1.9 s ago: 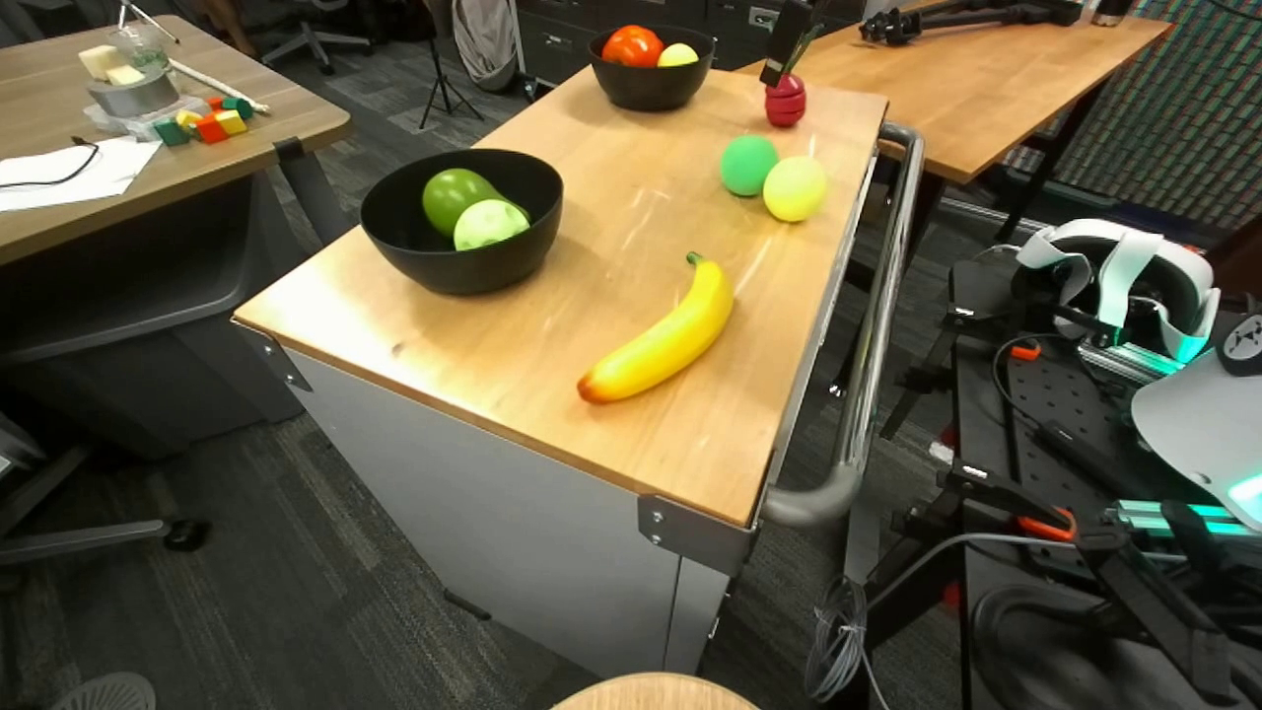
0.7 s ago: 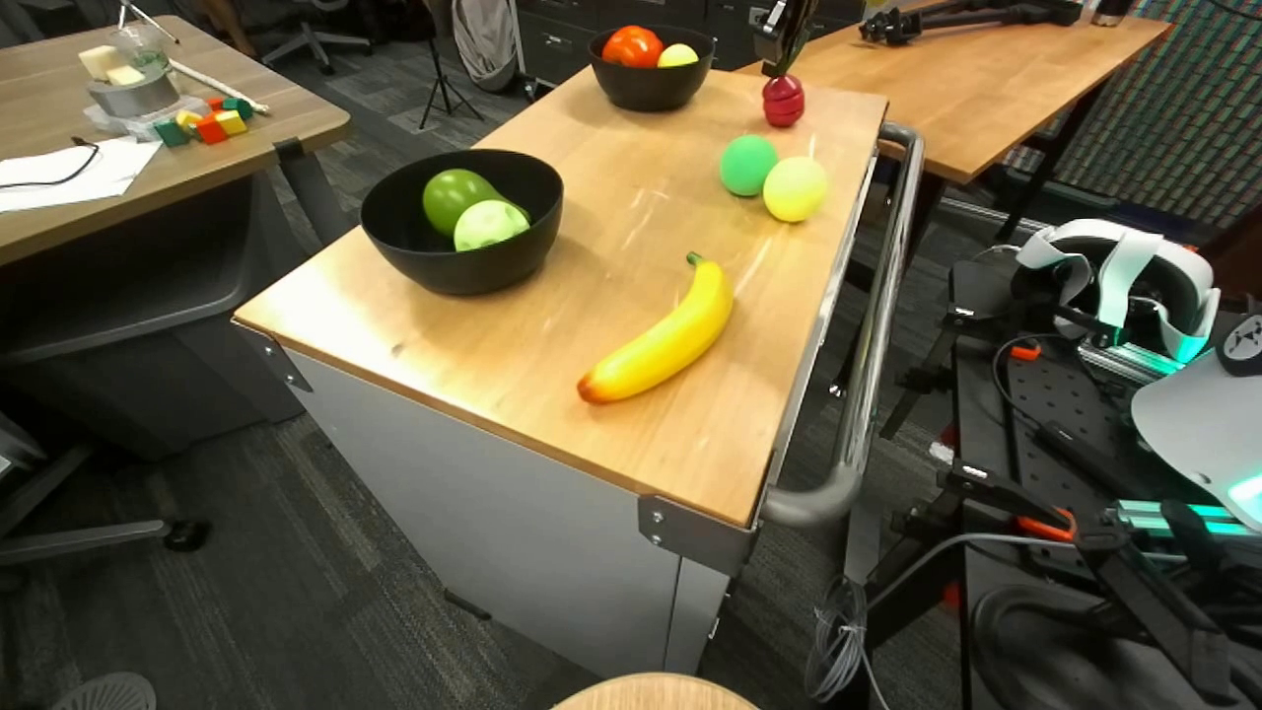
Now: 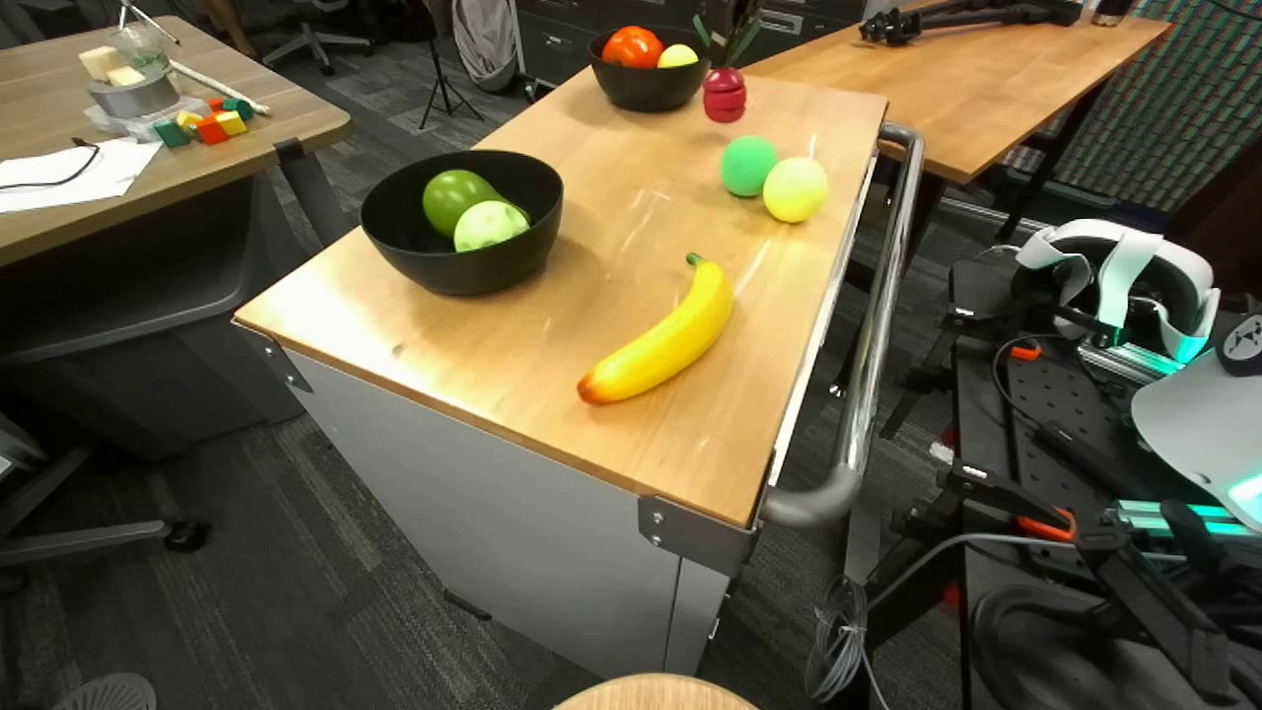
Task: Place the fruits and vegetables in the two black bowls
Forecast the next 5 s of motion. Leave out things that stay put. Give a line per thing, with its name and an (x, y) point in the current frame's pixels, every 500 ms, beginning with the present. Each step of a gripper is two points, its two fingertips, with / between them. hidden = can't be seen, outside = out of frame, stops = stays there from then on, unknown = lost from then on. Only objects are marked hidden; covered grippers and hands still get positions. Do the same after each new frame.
red radish with green leaves: (724, 81) (596, 36) (495, 112) (534, 181) stops
yellow banana: (666, 341) (666, 341) (666, 341) (666, 341) (666, 341) (666, 341) (666, 341) (666, 341) (666, 341) (665, 341) (641, 332)
dark green avocado: (459, 203) (459, 203) (459, 203) (424, 220) stops
gripper: (717, 60)/(714, 63) outside (482, 84)/(480, 87) (479, 115)/(472, 142) (559, 73)/(584, 109) (615, 85)/(660, 105) (647, 102)/(733, 110) (651, 174)/(752, 197) (664, 223)/(763, 244) (653, 277)/(745, 304) (652, 303)/(704, 320)

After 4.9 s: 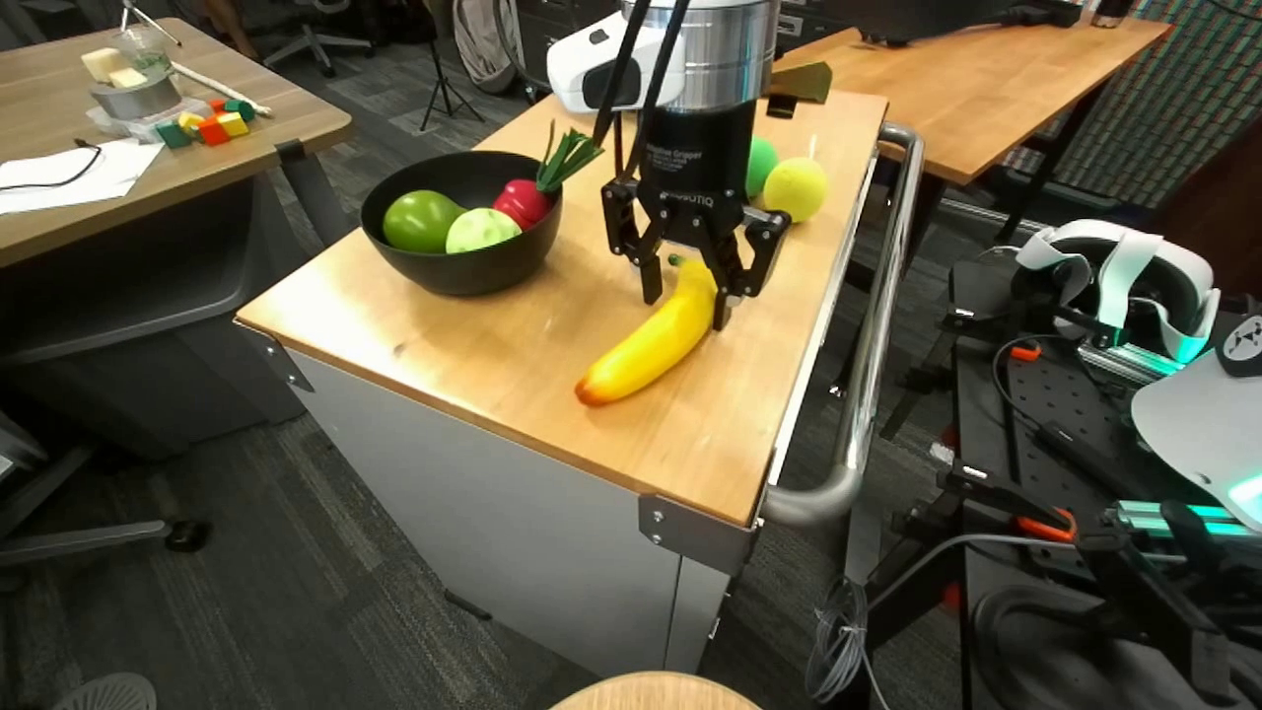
yellow banana: (659, 339) (592, 313) (394, 124) (377, 65) (404, 122) (424, 185) (428, 197) stops
gripper: (654, 301)/(719, 322) (625, 298)/(666, 314) (484, 163)/(535, 193) (453, 103)/(489, 132) (462, 145)/(490, 169) (455, 138)/(502, 181) outside/(508, 41) outside (657, 49)/(668, 69) (697, 119)/(693, 140) (731, 135)/(720, 158)

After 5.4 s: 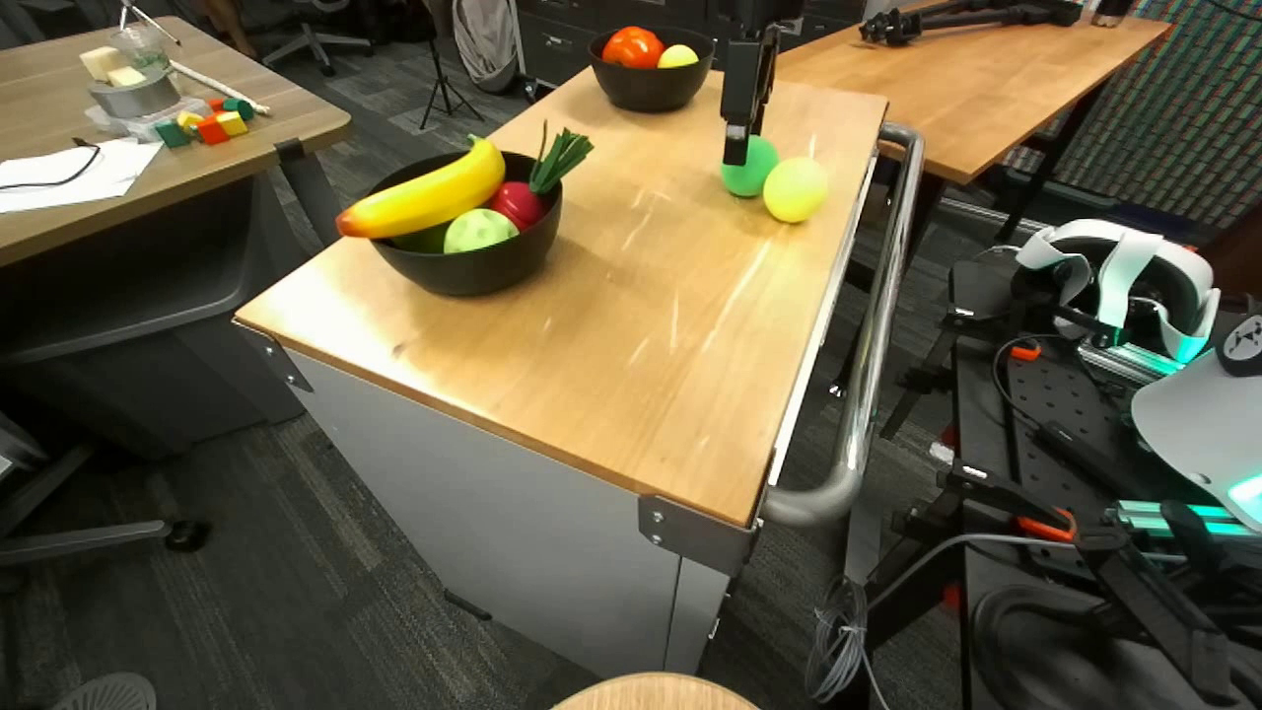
bright green round fruit: (747, 166) (742, 171) hidden hidden hidden hidden (682, 43) stops
gripper: (749, 145)/(736, 167) (743, 156)/(735, 168) (685, 36)/(678, 43) outside outside outside outside outside/(623, 15) (647, 79)/(671, 110) (694, 160)/(730, 191) (703, 168)/(738, 199)

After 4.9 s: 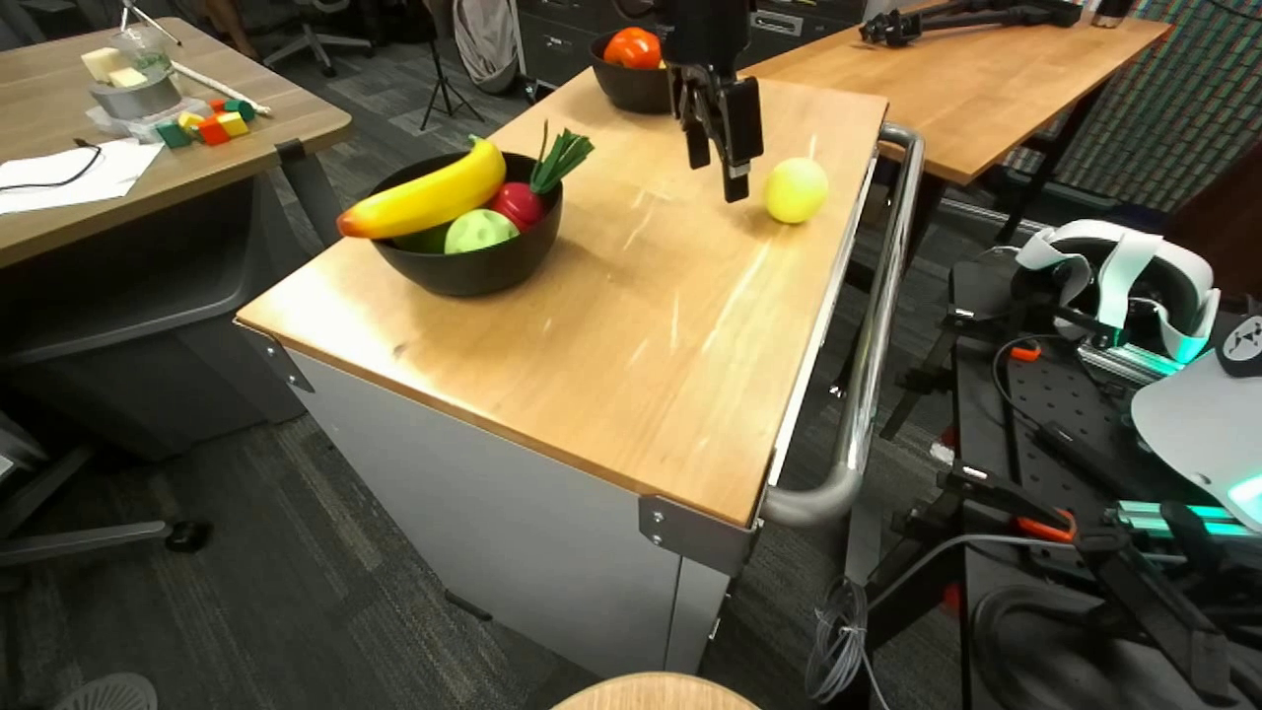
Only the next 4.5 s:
yellow lemon: (795, 189) (795, 189) (795, 189) (795, 189) (795, 186) (771, 112) (741, 20) hidden (589, 8) (607, 24)
gripper: (701, 167)/(736, 199) (721, 185)/(752, 216) (734, 196)/(762, 232) (749, 168)/(777, 211) (765, 180)/(784, 215) (751, 163)/(763, 184) outside outside (573, 8)/(572, 26) (601, 23)/(601, 40)

